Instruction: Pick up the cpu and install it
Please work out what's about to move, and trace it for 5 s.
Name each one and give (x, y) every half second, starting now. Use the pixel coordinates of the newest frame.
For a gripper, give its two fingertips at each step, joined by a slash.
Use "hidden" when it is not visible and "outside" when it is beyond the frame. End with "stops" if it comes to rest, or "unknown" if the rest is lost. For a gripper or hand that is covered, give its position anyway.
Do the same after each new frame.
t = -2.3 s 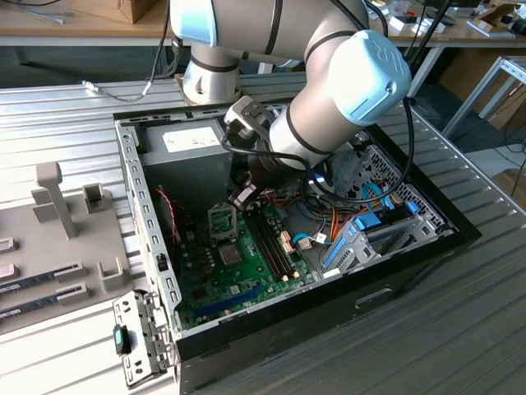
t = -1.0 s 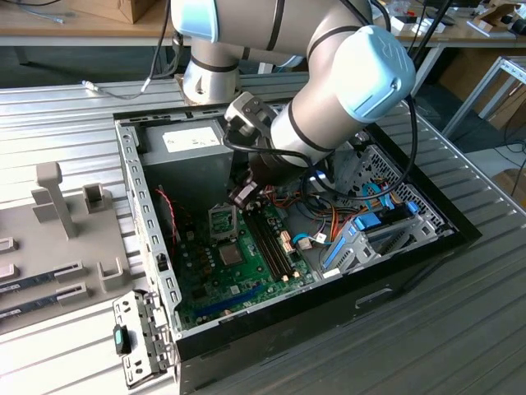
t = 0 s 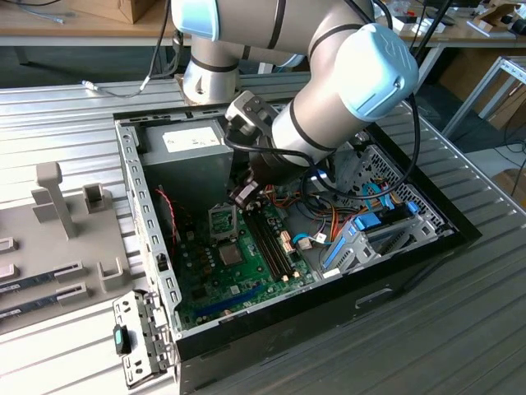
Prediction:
metal CPU socket load plate: (223, 223) (223, 223) (223, 223) (223, 223) (223, 223) (223, 224) (224, 224) (224, 225) (224, 226) (224, 230) (227, 245)
thin metal CPU socket lever: (235, 219) (235, 219) (235, 219) (235, 219) (235, 219) (236, 219) (236, 220) (236, 221) (237, 223) (238, 226) (240, 230)
gripper: (234, 197)/(234, 197) (235, 196)/(234, 197) (235, 197)/(235, 197) (235, 196)/(235, 196) (235, 196)/(235, 196) (235, 196)/(235, 196) (237, 199)/(237, 199) (238, 201)/(238, 201) (240, 205)/(240, 205) (244, 211)/(243, 211) (247, 217)/(246, 217)

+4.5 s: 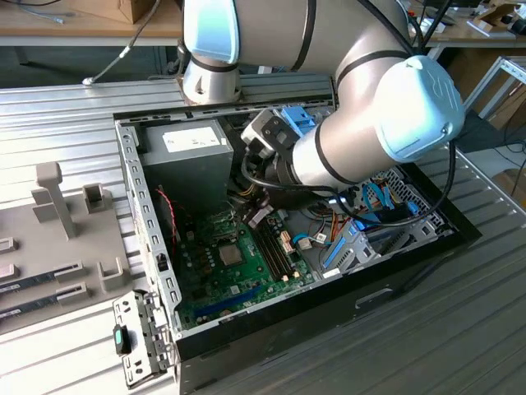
metal CPU socket load plate: (224, 230) (227, 245) (229, 254) stops
gripper: (244, 211)/(243, 211) (247, 217)/(246, 217) (247, 217)/(246, 217) (252, 216)/(251, 216) (246, 203)/(246, 203) (241, 196)/(240, 196) (235, 197)/(235, 198) (234, 202)/(234, 202) (236, 210)/(236, 210) stops

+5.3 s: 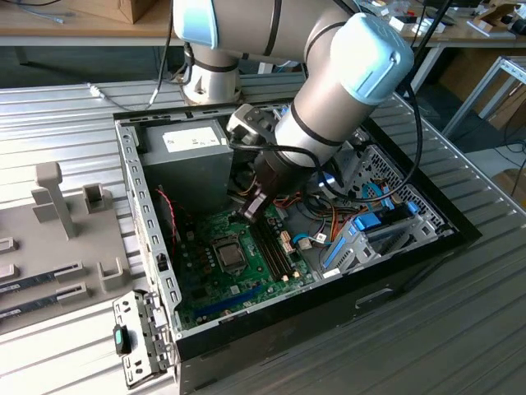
thin metal CPU socket lever: (240, 231) (241, 232) (241, 234) (242, 236) (242, 239) (243, 241) (243, 243) (243, 244) stops
gripper: (242, 219)/(242, 220) (245, 229)/(245, 229) (245, 234)/(245, 234) (247, 239)/(246, 239) (248, 244)/(248, 244) (251, 248)/(251, 248) (252, 252)/(252, 252) (252, 254)/(252, 254) stops

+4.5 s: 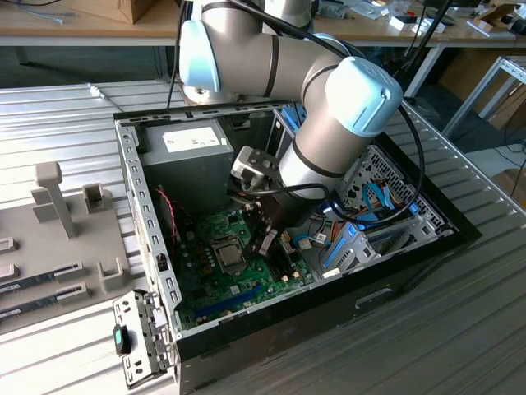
gripper: (252, 255)/(252, 256) (253, 256)/(253, 256) (254, 256)/(254, 257) (254, 253)/(254, 253) (257, 258)/(256, 258) (258, 261)/(258, 261) (260, 262)/(260, 262) (259, 261)/(259, 261) (259, 254)/(259, 255) (258, 250)/(258, 250) (254, 242)/(254, 242)

